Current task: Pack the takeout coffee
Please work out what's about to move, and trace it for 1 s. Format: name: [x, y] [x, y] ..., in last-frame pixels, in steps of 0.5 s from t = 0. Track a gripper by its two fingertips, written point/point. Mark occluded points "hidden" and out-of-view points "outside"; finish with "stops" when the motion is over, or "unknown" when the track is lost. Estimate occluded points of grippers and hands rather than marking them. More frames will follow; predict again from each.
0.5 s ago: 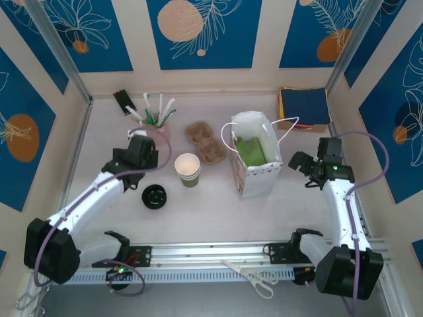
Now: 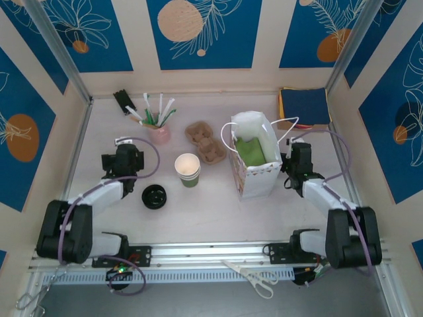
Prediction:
robot's left gripper: [109, 156]/[134, 154] [122, 151]/[145, 151] [125, 150]/[148, 151]
robot's right gripper: [273, 155]/[295, 158] [273, 147]/[294, 149] [268, 149]/[290, 149]

